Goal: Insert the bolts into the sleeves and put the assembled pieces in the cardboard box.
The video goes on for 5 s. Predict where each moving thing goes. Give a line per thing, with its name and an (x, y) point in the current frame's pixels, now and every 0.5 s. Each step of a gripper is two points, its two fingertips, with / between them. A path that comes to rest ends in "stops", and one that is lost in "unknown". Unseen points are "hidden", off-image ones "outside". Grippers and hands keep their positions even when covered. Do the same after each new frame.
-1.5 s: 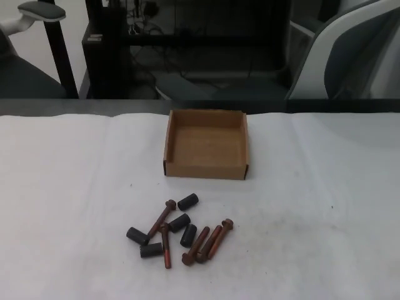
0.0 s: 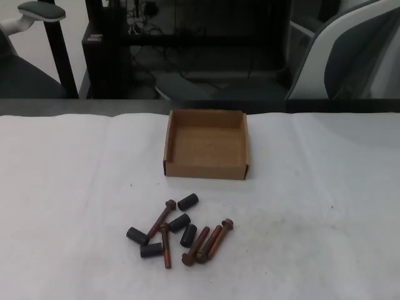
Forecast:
robot's left gripper: outside outside outside outside outside outside (91, 294)/(97, 298) (79, 272)/(96, 284) (45, 255)/(72, 271) (42, 235)/(75, 250) (21, 180)/(55, 192)
robot's right gripper: outside outside outside outside outside outside outside (335, 296)/(335, 296) (238, 243)/(238, 243) (191, 212)/(226, 220) (202, 224)/(234, 239)

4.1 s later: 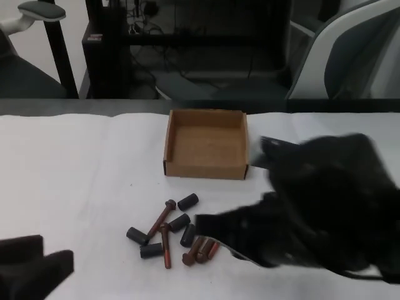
robot's left gripper: (35, 249)/(65, 266) (48, 231)/(80, 245) (12, 169)/(46, 180) outside/(33, 167) outside/(33, 167) outside/(33, 167) outside/(33, 160) stops
robot's right gripper: (220, 235)/(220, 235) (198, 207)/(232, 216) (201, 234)/(232, 249) (196, 229)/(226, 244) (209, 237)/(240, 250) (217, 239)/(238, 248) (212, 234)/(231, 243) (205, 235)/(224, 244) (208, 235)/(227, 244) (209, 224)/(229, 232) (216, 231)/(236, 239)

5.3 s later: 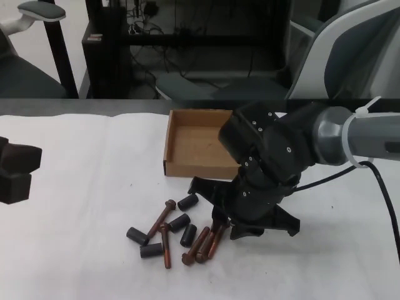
copper-colored bolt: (218, 238) (218, 238) (218, 238) (217, 239) (218, 239) (223, 238) (231, 224) (239, 210) (242, 198) (244, 186) (242, 189)
robot's left gripper: outside/(34, 158) outside/(34, 149) outside/(34, 149) outside/(34, 149) outside/(34, 149) outside/(32, 148) outside/(32, 160) (28, 181)/(51, 208) (90, 217)/(93, 254) (121, 206)/(119, 239) (138, 203)/(132, 232)
robot's right gripper: (215, 228)/(235, 235) (215, 228)/(235, 235) (216, 231)/(236, 239) (213, 235)/(233, 242) (211, 236)/(231, 244) (218, 242)/(225, 244) (222, 234)/(229, 236) (233, 201)/(240, 202) (250, 173)/(256, 175) (239, 180)/(245, 182) (236, 184)/(242, 185)

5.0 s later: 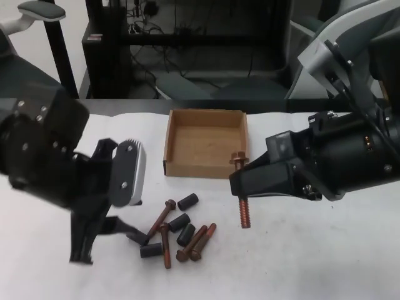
copper-colored bolt: (242, 189) (241, 191) (241, 191) (241, 191) (241, 191) (241, 191) (247, 180) (256, 160) (230, 120) (203, 102) (198, 97)
black sleeve: (138, 236) (138, 236) (138, 236) (138, 236) (137, 237) (136, 239) (128, 223) (139, 201) (160, 195) (177, 168) (179, 151)
robot's left gripper: (138, 203)/(132, 232) (141, 209)/(134, 234) (144, 217)/(136, 242) (146, 226)/(136, 250) (145, 230)/(135, 254) (139, 238)/(134, 250) (124, 215)/(122, 228) (134, 195)/(140, 211) (155, 196)/(166, 205) (177, 163)/(188, 169) (176, 146)/(187, 151)
robot's right gripper: (236, 184)/(242, 185) (235, 185)/(241, 186) (235, 185)/(241, 186) (235, 185)/(241, 186) (235, 186)/(240, 186) (235, 186)/(240, 186) (246, 174)/(251, 175) (251, 153)/(257, 154) (230, 107)/(235, 109) (196, 97)/(201, 100) (195, 92)/(200, 96)

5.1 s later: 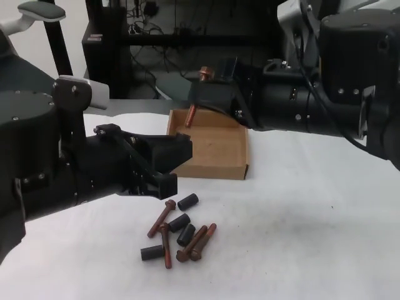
copper-colored bolt: (198, 97) (189, 106) (189, 106) (184, 114) (177, 130) (172, 135) (156, 140) (174, 129) (192, 124) (197, 134) (202, 144)
black sleeve: (179, 148) (178, 143) (178, 142) (178, 134) (177, 129) (173, 131) (159, 136) (178, 124) (195, 119) (200, 130) (204, 141)
robot's left gripper: (176, 146)/(187, 150) (176, 141)/(188, 145) (174, 137)/(186, 142) (175, 128)/(186, 133) (172, 119)/(184, 124) (170, 138)/(182, 143) (151, 139)/(162, 145) (184, 111)/(194, 114) (206, 118)/(215, 119) (205, 139)/(215, 141) (196, 147)/(216, 150)
robot's right gripper: (195, 92)/(200, 96) (186, 101)/(191, 104) (184, 106)/(190, 109) (181, 112)/(188, 114) (161, 110)/(190, 121) (183, 102)/(212, 114) (216, 144)/(248, 148) (250, 197)/(283, 191) (248, 205)/(279, 198) (248, 207)/(280, 200) (250, 208)/(281, 201)

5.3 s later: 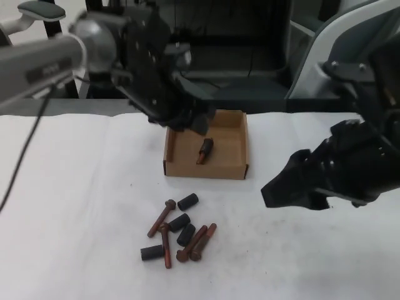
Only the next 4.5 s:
robot's left gripper: (188, 127)/(210, 130) (146, 172)/(171, 180) (84, 198)/(113, 216) (41, 207)/(74, 230) (40, 207)/(72, 230) (39, 171)/(74, 195) (36, 143)/(72, 168) (36, 143)/(71, 168) (35, 151)/(70, 180) (35, 151)/(70, 180)
robot's right gripper: (269, 197)/(302, 189) (287, 191)/(321, 182) (322, 247)/(354, 240) (283, 225)/(312, 227) (223, 232)/(256, 249) (187, 222)/(220, 242) (195, 252)/(217, 267) (174, 233)/(195, 247) (189, 238)/(210, 252) (191, 236)/(213, 249)

